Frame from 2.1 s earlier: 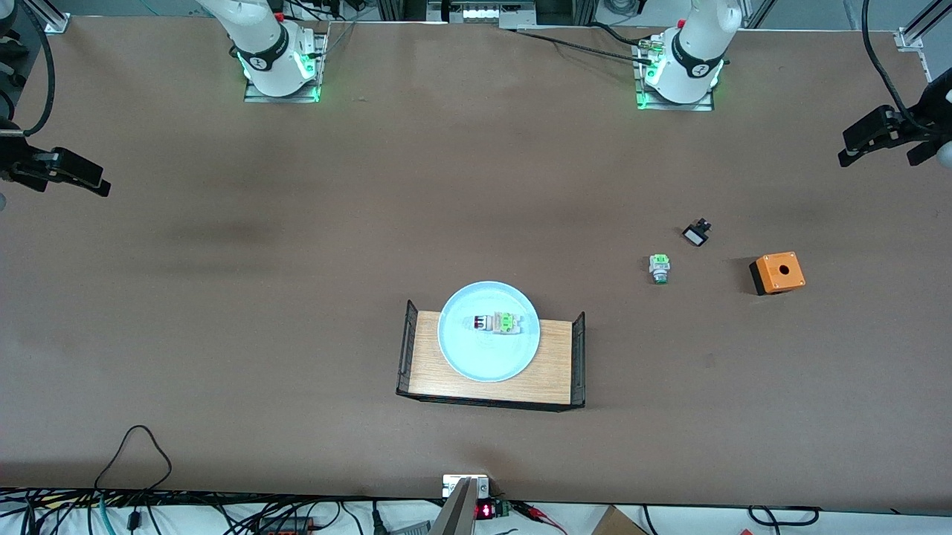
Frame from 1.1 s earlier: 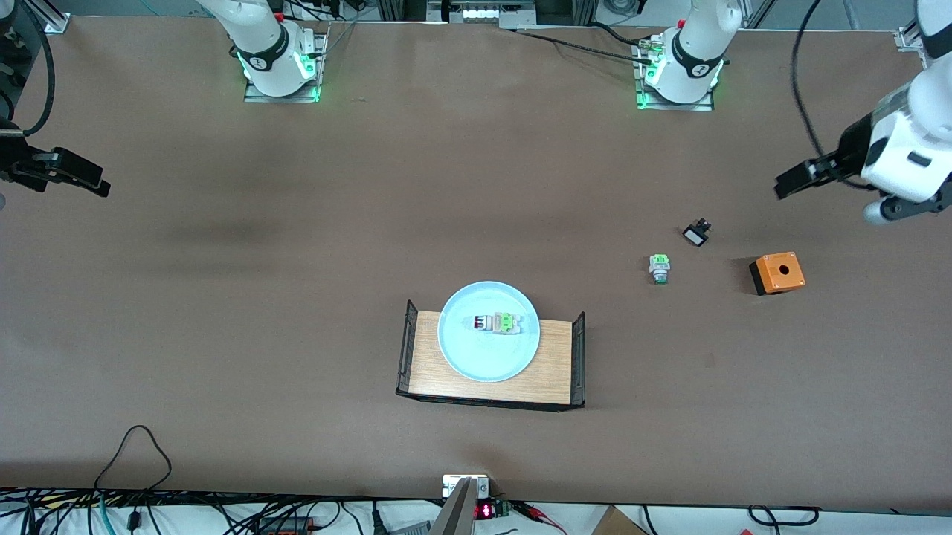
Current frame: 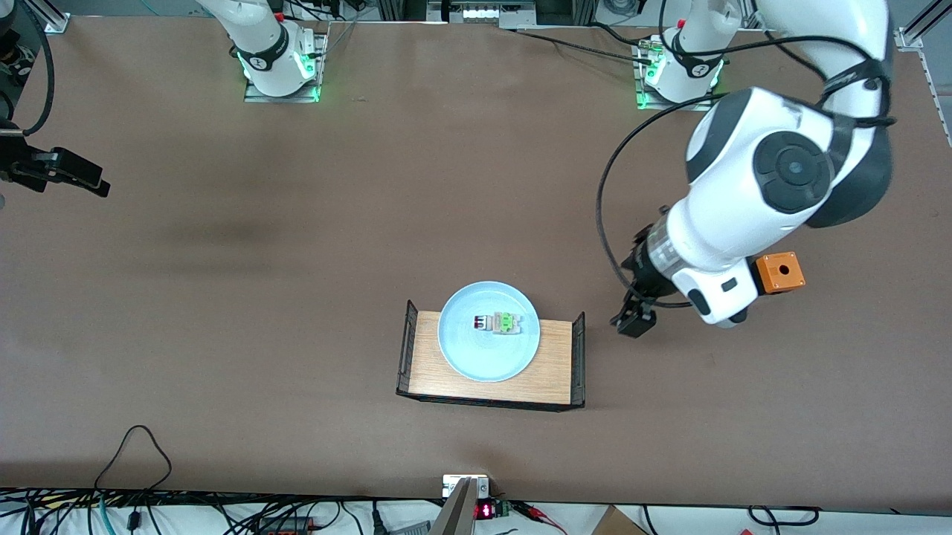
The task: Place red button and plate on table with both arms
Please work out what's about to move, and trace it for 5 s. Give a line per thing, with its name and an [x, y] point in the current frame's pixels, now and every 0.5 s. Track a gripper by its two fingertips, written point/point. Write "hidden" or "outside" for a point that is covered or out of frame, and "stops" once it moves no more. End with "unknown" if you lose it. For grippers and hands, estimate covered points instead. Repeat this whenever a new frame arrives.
red push button: [498, 322] [498, 322] [498, 322] [498, 322] [498, 322] [497, 322] [516, 326] [572, 328] [643, 330] [696, 329] [734, 331]
robot's left gripper: [614, 323]/[623, 271] [552, 352]/[549, 302] [522, 357]/[521, 312] [501, 346]/[506, 303] [502, 346]/[508, 306] [501, 336]/[504, 317] [513, 340]/[515, 319] [573, 343]/[576, 320] [647, 346]/[656, 324] [699, 342]/[714, 326] [728, 341]/[747, 333]

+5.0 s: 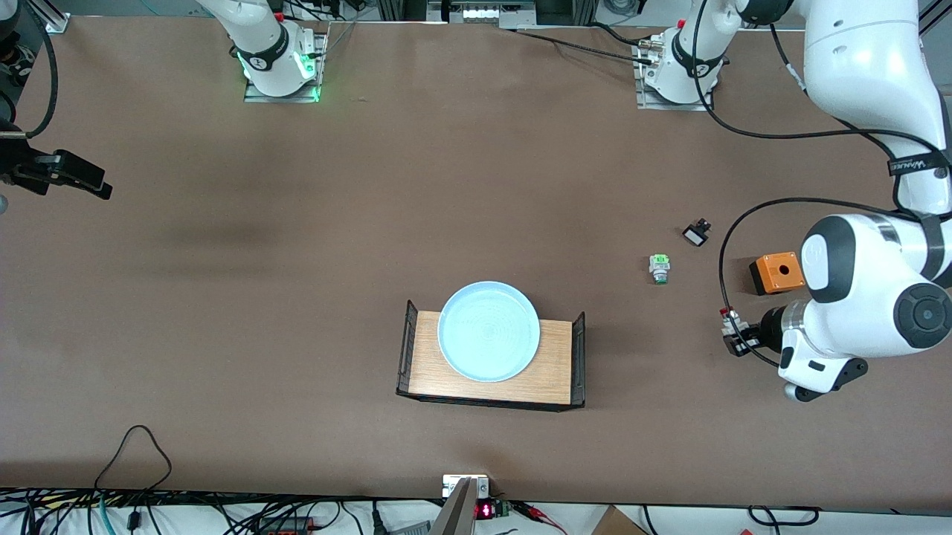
robot's left gripper: [728, 340]/[746, 332] [730, 338]/[748, 335] [721, 340]/[739, 341] [713, 341]/[730, 342] [722, 348]/[758, 350] [764, 337]/[809, 339] [815, 284]/[871, 289] [830, 236]/[890, 237] [839, 191]/[902, 192] [824, 172]/[886, 172] [840, 182]/[903, 180]
robot's right gripper: [48, 189]/[107, 194] [71, 191]/[129, 192] [142, 178]/[196, 185] [254, 168]/[305, 181] [323, 181]/[368, 200] [376, 197]/[415, 220] [405, 225]/[438, 253] [420, 262]/[449, 292] [429, 280]/[454, 311] [434, 288]/[456, 319] [441, 297]/[454, 314]

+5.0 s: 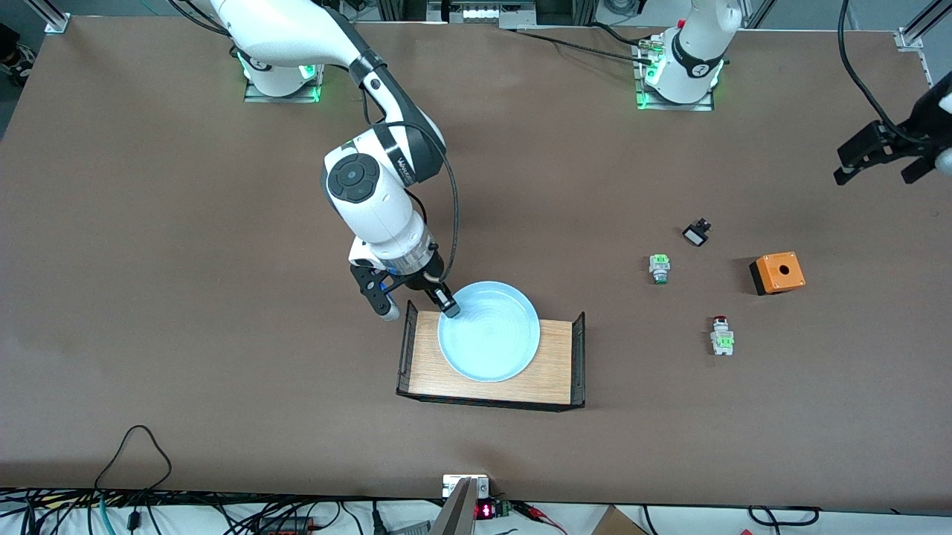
light blue plate: [488, 330] [484, 336] [480, 342] [481, 340] [475, 312] [395, 303] [323, 287] [272, 266] [242, 258] [245, 251] [248, 245]
robot's left gripper: [839, 180]/[902, 179] [842, 208]/[906, 207] [842, 198]/[906, 197] stops
robot's right gripper: [440, 296]/[454, 315] [444, 300]/[452, 312] [448, 306]/[450, 307] [463, 302]/[463, 303] [445, 270]/[446, 270] [357, 265]/[358, 265] [272, 256]/[273, 256] [225, 249]/[226, 249] [195, 254]/[196, 254] [205, 249]/[205, 249] [207, 238]/[207, 238]

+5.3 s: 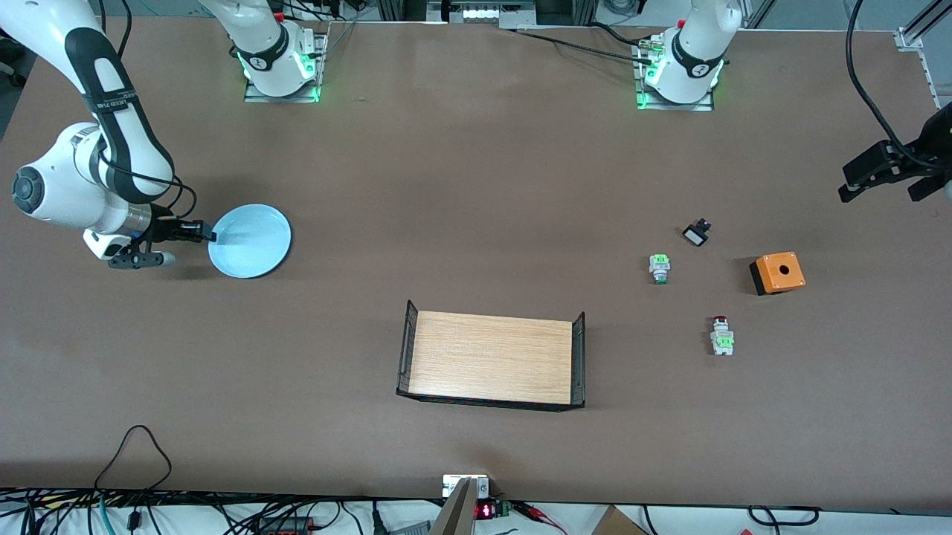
robot's right gripper: [199, 238]/[212, 237] [185, 242]/[219, 243] [196, 249]/[232, 252] [153, 236]/[198, 242] [117, 232]/[173, 241] [43, 217]/[100, 228] [59, 205]/[116, 213] [64, 201]/[121, 208] [51, 199]/[110, 205] [49, 193]/[107, 199] unknown

